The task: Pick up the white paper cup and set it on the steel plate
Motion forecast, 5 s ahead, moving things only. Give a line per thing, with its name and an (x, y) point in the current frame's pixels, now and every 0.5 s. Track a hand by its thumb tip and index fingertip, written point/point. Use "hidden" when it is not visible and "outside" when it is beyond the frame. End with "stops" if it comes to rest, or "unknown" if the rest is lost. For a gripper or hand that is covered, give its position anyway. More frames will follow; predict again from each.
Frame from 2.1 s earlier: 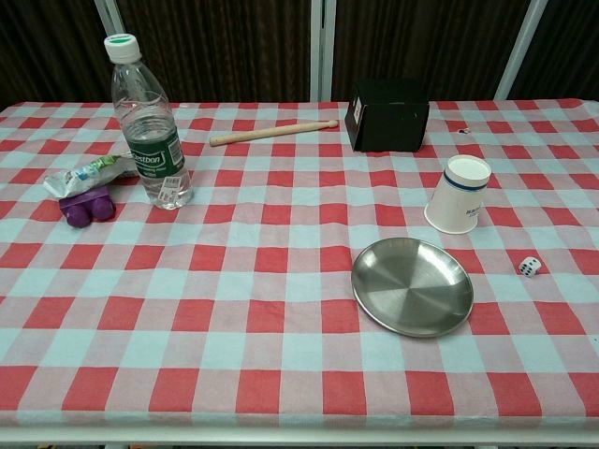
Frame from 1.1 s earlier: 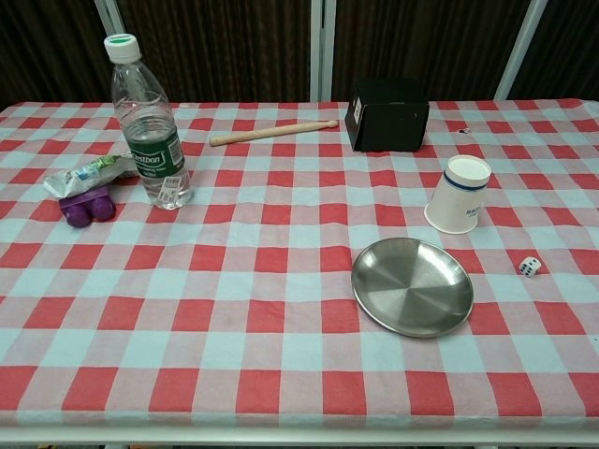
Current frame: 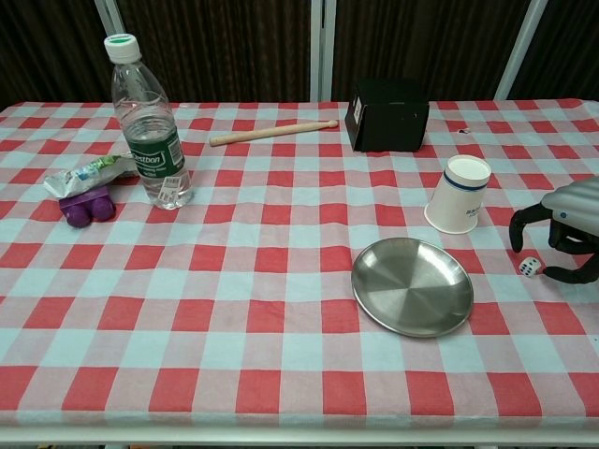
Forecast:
white die: (530, 267) (524, 256) (465, 257) (418, 284) (410, 293) (410, 293) (410, 293) (410, 293) (410, 293) hidden hidden
white paper cup: (458, 195) (458, 195) (458, 195) (458, 195) (458, 195) (458, 195) (458, 195) (452, 194) (434, 208) (406, 267) (402, 272)
black and silver robot hand: (545, 271)/(517, 250) (531, 263)/(515, 247) (472, 264)/(456, 249) (434, 274)/(410, 249) (471, 214)/(421, 137) (521, 179)/(488, 117) (484, 193)/(460, 156) (476, 189)/(452, 154) (465, 205)/(431, 164) (439, 264)/(397, 225) (433, 269)/(392, 231)

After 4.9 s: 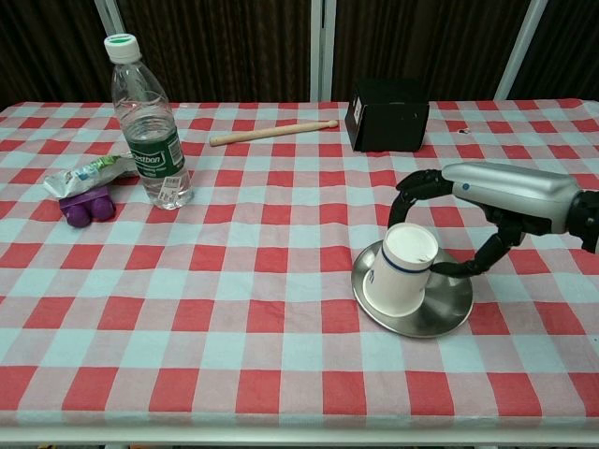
white paper cup: (401, 270) (409, 280) (412, 261) (411, 265) (408, 269) (409, 272) (411, 276) (410, 276) (410, 274) (413, 256) (421, 236)
black and silver robot hand: (431, 268)/(390, 229) (441, 277)/(398, 238) (444, 257)/(404, 219) (444, 261)/(402, 222) (441, 266)/(398, 226) (442, 268)/(399, 230) (445, 272)/(400, 234) (444, 272)/(399, 233) (445, 269)/(400, 231) (446, 252)/(405, 215) (455, 232)/(416, 194)

